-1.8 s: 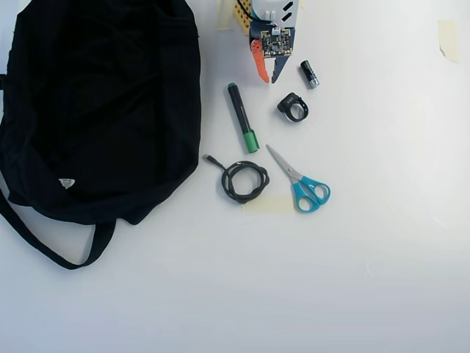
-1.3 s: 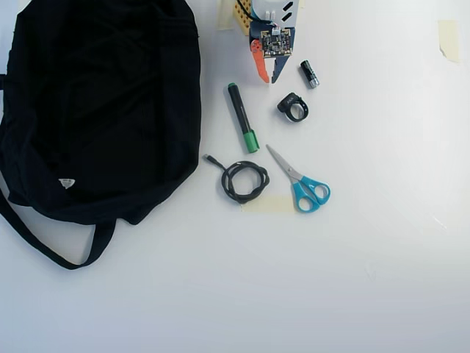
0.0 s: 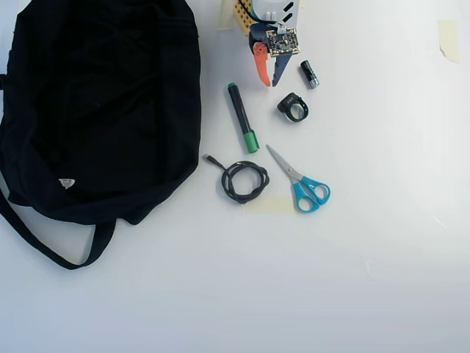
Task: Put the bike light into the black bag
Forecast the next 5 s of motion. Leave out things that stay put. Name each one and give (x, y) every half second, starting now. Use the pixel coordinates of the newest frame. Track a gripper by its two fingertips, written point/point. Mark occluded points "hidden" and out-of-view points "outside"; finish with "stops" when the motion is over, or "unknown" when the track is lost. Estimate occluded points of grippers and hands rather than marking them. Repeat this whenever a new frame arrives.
gripper: (273, 86)/(273, 86) (284, 110)/(284, 110) (303, 131)/(303, 131) (298, 170)/(298, 170) (286, 185)/(286, 185) (288, 185)/(288, 185) (287, 185)/(287, 185) (303, 162)/(303, 162) (292, 112)/(292, 112) (295, 100)/(295, 100) (306, 102)/(306, 102)

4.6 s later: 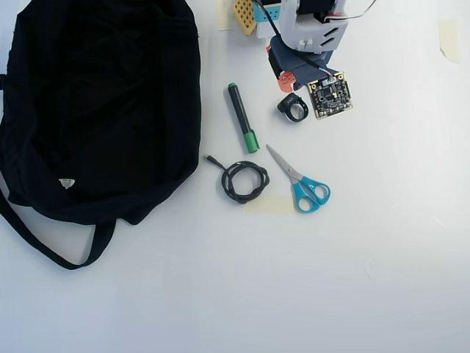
black bike light with ring strap: (293, 107) (293, 107) (293, 107) (293, 107) (293, 107) (293, 107) (292, 105) hidden hidden hidden (283, 102)
gripper: (296, 99)/(296, 100) (309, 104)/(308, 104) (302, 106)/(301, 108) (303, 113)/(295, 134) (304, 115)/(297, 135) (301, 111)/(294, 130) (300, 113)/(294, 131) (301, 113)/(301, 114) (304, 117)/(304, 117) (308, 113)/(308, 114) (291, 116)/(291, 116)

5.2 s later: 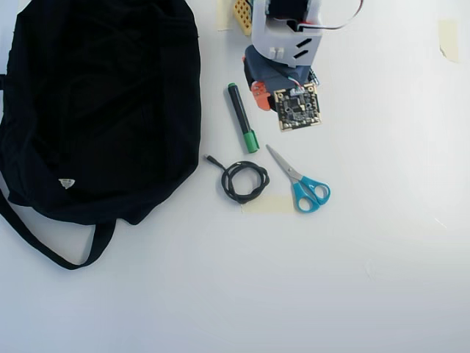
black bike light with ring strap: (283, 102) (229, 95) (163, 78) (123, 54) (128, 55) (132, 56) stops
gripper: (275, 118)/(275, 118) (223, 114)/(223, 114) (157, 101)/(156, 101) (94, 53)/(94, 53) (119, 66)/(90, 49) (244, 79)/(243, 79) (257, 86)/(257, 86) (263, 96)/(263, 96) (265, 83)/(265, 83) stops

